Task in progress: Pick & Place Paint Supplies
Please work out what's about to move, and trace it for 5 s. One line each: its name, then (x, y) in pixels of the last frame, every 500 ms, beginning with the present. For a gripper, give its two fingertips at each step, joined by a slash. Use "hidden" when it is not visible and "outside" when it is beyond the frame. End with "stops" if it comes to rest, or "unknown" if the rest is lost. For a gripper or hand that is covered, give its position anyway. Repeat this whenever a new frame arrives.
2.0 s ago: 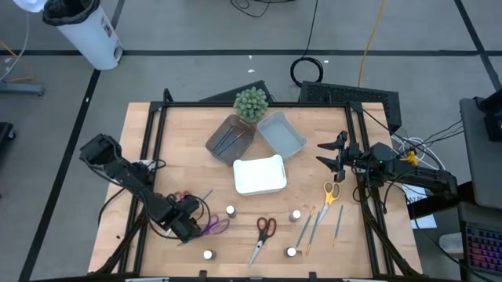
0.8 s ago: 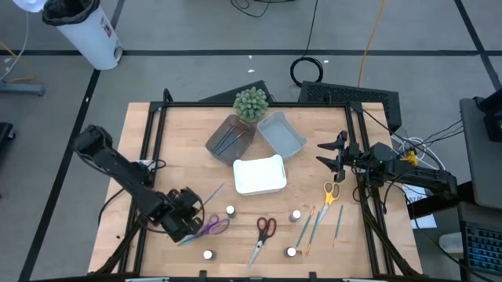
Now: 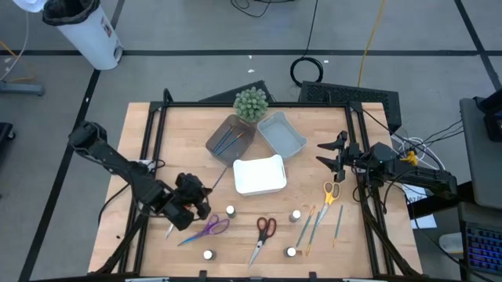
robot's left gripper: (212, 190)/(212, 190) (214, 188)/(214, 188) (206, 189)/(206, 189) (205, 197)/(205, 197) (205, 198)/(205, 198) (201, 189)/(201, 189) (202, 193)/(202, 193) (201, 181)/(201, 181) (203, 185)/(204, 187) stops

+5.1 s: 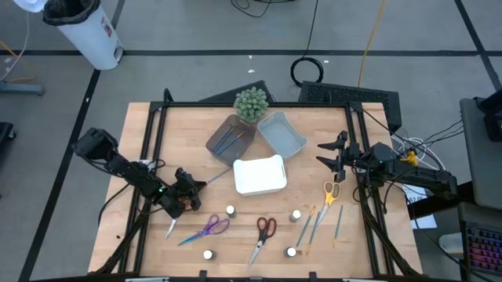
blue paintbrush: (214, 179) (213, 180) (215, 179) (223, 180) (226, 180) (226, 180) (226, 180) (225, 184) (216, 182) (216, 165) (220, 145)
white tray: (260, 175) (260, 175) (260, 175) (260, 175) (260, 175) (260, 175) (260, 175) (274, 180) stops
robot's left gripper: (202, 185)/(203, 186) (203, 187)/(203, 187) (204, 186)/(204, 186) (208, 187)/(208, 187) (211, 189)/(212, 192) (216, 186)/(219, 194) (214, 187)/(217, 192) (213, 190)/(213, 191) (208, 186)/(208, 186) (209, 180)/(209, 180) (217, 154)/(217, 154)

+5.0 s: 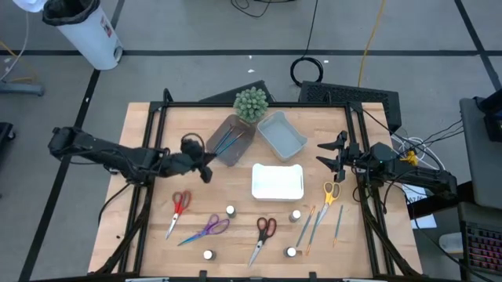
blue paintbrush: (220, 145) (224, 140) (227, 137) (230, 141) (232, 145) (234, 146) stops
robot's left gripper: (217, 154)/(217, 154) (221, 136)/(221, 136) (227, 140)/(227, 140) (227, 144)/(227, 144) (226, 144)/(229, 147) (225, 132)/(229, 138) (212, 148)/(212, 155) (196, 147)/(198, 154) (192, 147)/(194, 154) (187, 137)/(190, 144) (186, 135)/(189, 142)
robot's right gripper: (316, 158)/(317, 148) (316, 158)/(317, 148) (316, 158)/(317, 148) (316, 158)/(317, 148) (316, 158)/(317, 148) (316, 158)/(317, 148) (316, 158)/(317, 148) (317, 157)/(318, 147) (331, 154)/(327, 145) (324, 150)/(321, 144) (336, 210)/(326, 200)

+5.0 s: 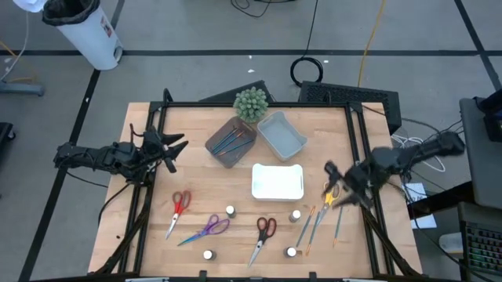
thin teal paintbrush: (338, 226) (338, 226) (338, 226) (340, 229) (343, 233) (336, 233) (311, 221) (293, 180) (284, 171) (278, 175) (278, 175)
robot's left gripper: (186, 135)/(189, 142) (186, 135)/(189, 142) (186, 135)/(189, 142) (186, 135)/(189, 142) (186, 135)/(189, 142) (186, 135)/(189, 142) (186, 135)/(189, 142) (187, 136)/(190, 144) (209, 144)/(211, 153) (253, 155)/(256, 175) (277, 166)/(278, 187)
robot's right gripper: (336, 210)/(326, 200) (342, 245)/(334, 234) (337, 248)/(330, 239) (338, 247)/(334, 242) (338, 240)/(338, 240) (328, 245)/(328, 245) (311, 217)/(311, 217) (292, 171)/(292, 171) (286, 167)/(286, 167) (280, 169)/(280, 169) (281, 170)/(281, 170)

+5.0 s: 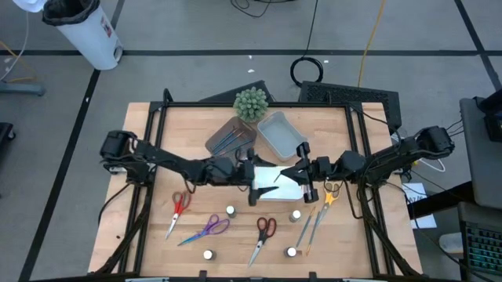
thin teal paintbrush: (278, 175) (278, 175) (275, 173) (255, 162) (221, 146) (213, 145) (211, 150) (199, 185) (193, 201) stops
robot's left gripper: (277, 166)/(278, 187) (281, 171)/(282, 187) (282, 179)/(282, 180) (257, 167)/(257, 168) (221, 148)/(221, 148) (217, 147)/(217, 148) (218, 150)/(218, 150) (199, 208)/(198, 209) stops
robot's right gripper: (281, 170)/(281, 170) (281, 170)/(281, 170) (281, 170)/(281, 170) (287, 171)/(286, 163) (297, 172)/(296, 165) (310, 157)/(310, 152) (315, 155)/(316, 152) stops

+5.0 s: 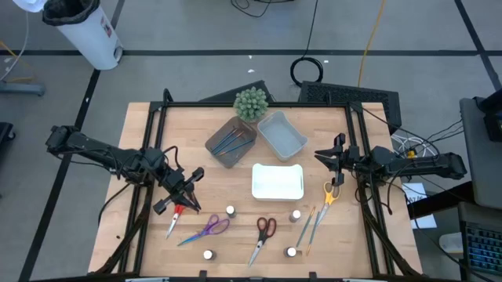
thin teal paintbrush: (193, 200) (208, 160) (219, 137) (224, 139) (229, 140) stops
robot's left gripper: (200, 210)/(199, 211) (220, 164)/(220, 166) (225, 133)/(226, 134) (228, 133)/(229, 134) (229, 137)/(232, 140) (230, 138)/(232, 141) (234, 140)/(236, 143) (235, 142)/(242, 150) stops
robot's right gripper: (316, 154)/(316, 151) (316, 154)/(316, 151) (316, 152)/(317, 149) (316, 152)/(316, 150) (316, 152)/(316, 150) (316, 151)/(316, 148) (316, 159)/(316, 153) (310, 208)/(306, 198) (313, 212)/(310, 204) (315, 212)/(313, 206) (314, 209)/(314, 209)

